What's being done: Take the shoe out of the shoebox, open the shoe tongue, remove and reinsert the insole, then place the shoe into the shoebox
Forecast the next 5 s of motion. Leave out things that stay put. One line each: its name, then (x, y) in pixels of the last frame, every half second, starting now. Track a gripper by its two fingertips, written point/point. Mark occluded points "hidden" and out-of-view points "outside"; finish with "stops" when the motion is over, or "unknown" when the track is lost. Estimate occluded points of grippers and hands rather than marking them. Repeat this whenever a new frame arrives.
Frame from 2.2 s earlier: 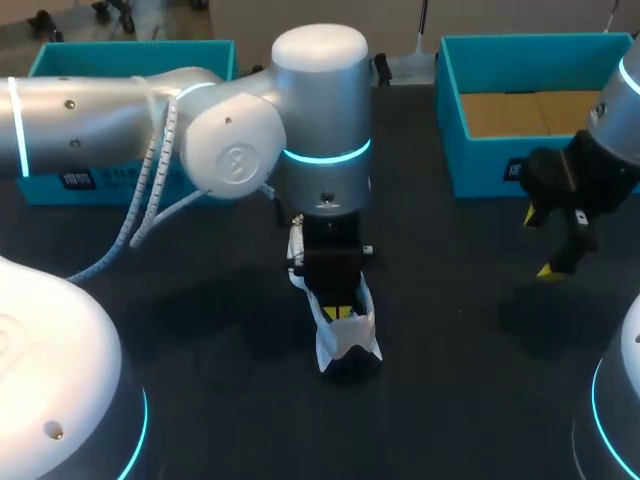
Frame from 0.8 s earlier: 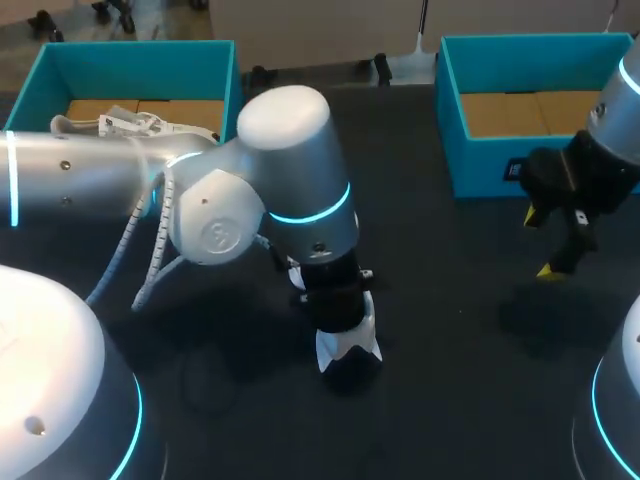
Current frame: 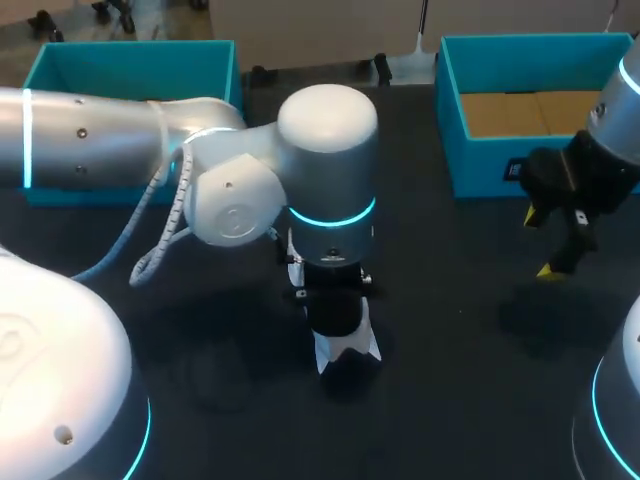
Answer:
robot's left gripper: (335, 334)/(334, 334) (342, 328)/(341, 328) (343, 301)/(342, 301) (338, 298)/(334, 299) (354, 291)/(313, 304) (358, 284)/(307, 300) (354, 273)/(302, 288) (355, 259)/(304, 275) (346, 229)/(301, 244) (327, 265)/(323, 267) (336, 271)/(324, 274)

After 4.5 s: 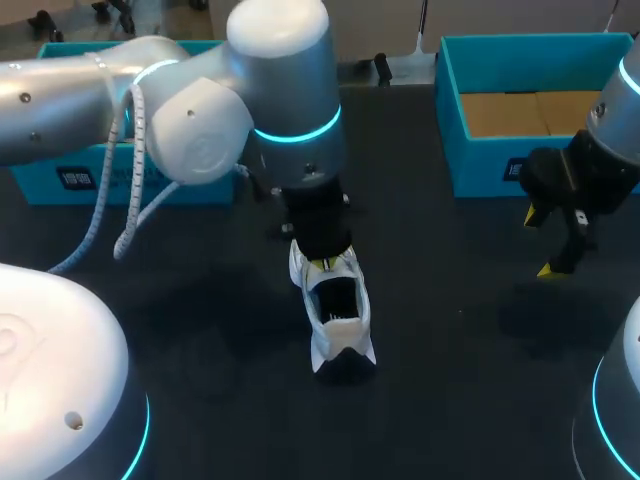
beige and white sneaker: (332, 298) (332, 298) (332, 298) (332, 298) (332, 298) (332, 298) (332, 298) (332, 298) (334, 295) (336, 275) (324, 224)
robot's left gripper: (327, 265)/(323, 267) (336, 271)/(324, 274) (350, 273)/(327, 281) (341, 261)/(289, 287) (341, 271)/(302, 310) (334, 285)/(323, 334) (334, 306)/(347, 354) (339, 318)/(352, 367) (348, 344)/(354, 366) (344, 352)/(346, 360) (325, 297)/(327, 305)

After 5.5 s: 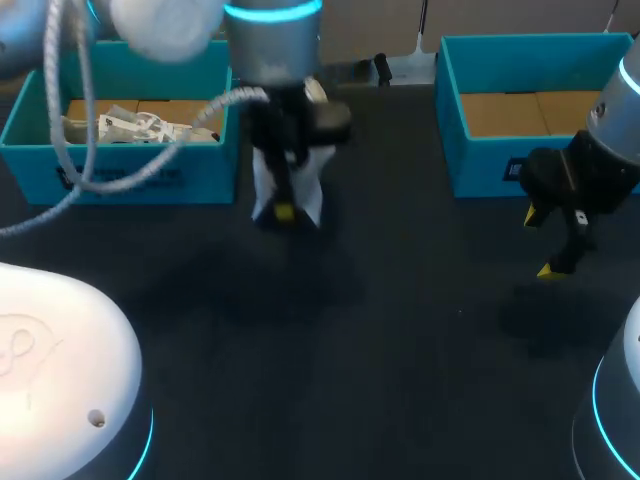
beige and white sneaker: (293, 150) (269, 83) (233, 41) (157, 12) (115, 5) (101, 4) (98, 7) (102, 13) (106, 24) (110, 35) (114, 44)
robot's left gripper: (285, 209)/(285, 216) (252, 127)/(252, 132) (226, 90)/(225, 95) (128, 39)/(127, 42) (78, 24)/(76, 28) (65, 20)/(64, 24) (40, 21)/(35, 25) (38, 24)/(30, 27) (29, 24)/(19, 25) (32, 34)/(23, 35) (31, 37)/(22, 36)

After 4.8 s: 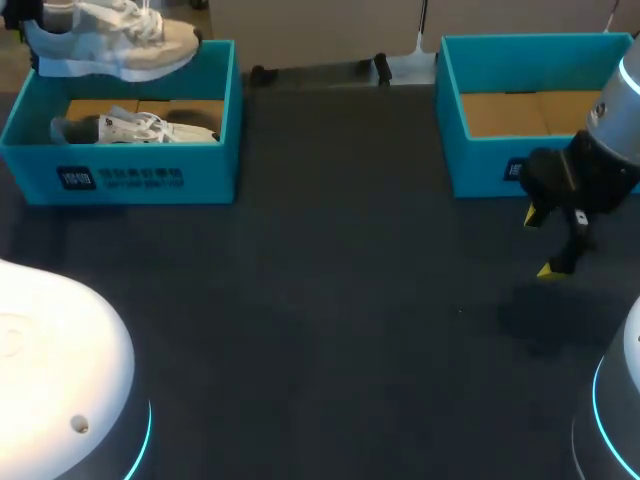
beige and white sneaker: (112, 42) (118, 47) (123, 58) (128, 67) (131, 70) (140, 76) (144, 88) (147, 96) stops
robot's left gripper: (30, 39)/(21, 38) (37, 48)/(28, 47) (44, 58)/(35, 58) (52, 65)/(43, 64) (57, 67)/(48, 67) (68, 72)/(59, 72) (73, 87)/(65, 86) (80, 96)/(71, 95) (93, 85)/(54, 85) (84, 66)/(38, 68) (67, 78)/(17, 82)

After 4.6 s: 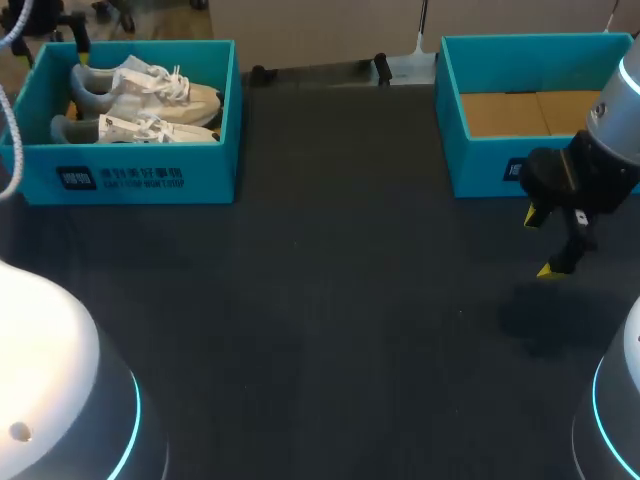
white sneaker with black N logo: (135, 138) (135, 138) (135, 138) (135, 138) (135, 138) (135, 138) (135, 138) (135, 138) (130, 141) (124, 134) (120, 118)
robot's left gripper: (81, 64)/(34, 67) (64, 88)/(14, 91) (62, 103)/(11, 104) (74, 124)/(24, 125) (78, 135)/(32, 134) (81, 145)/(37, 145) (81, 152)/(39, 152) (75, 158)/(43, 158) (62, 157)/(50, 157) (54, 147)/(43, 148) (51, 131)/(40, 133)

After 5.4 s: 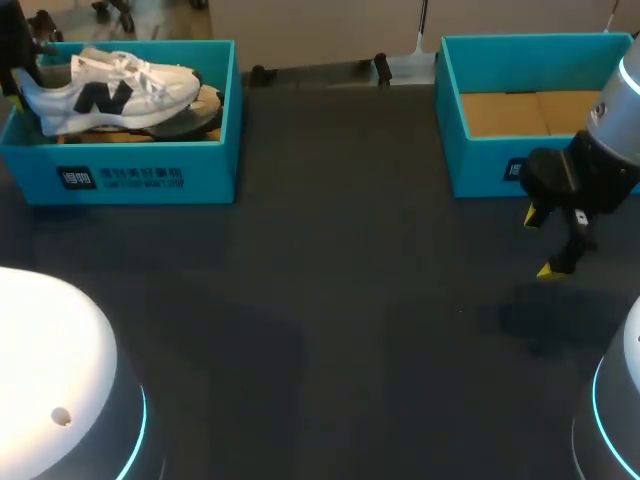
white sneaker with black N logo: (110, 93) (107, 75) (122, 83) (165, 130) (211, 179) (256, 227) (284, 263) (312, 297) (348, 324) (372, 333) (381, 337)
robot's left gripper: (36, 106)/(24, 107) (20, 81)/(7, 83) (28, 92)/(13, 94) (78, 150)/(63, 151) (98, 168)/(83, 169) (146, 220)/(131, 220) (190, 263)/(176, 263) (210, 284)/(196, 283) (251, 308)/(238, 307) (278, 315)/(265, 314) (289, 320)/(276, 319)

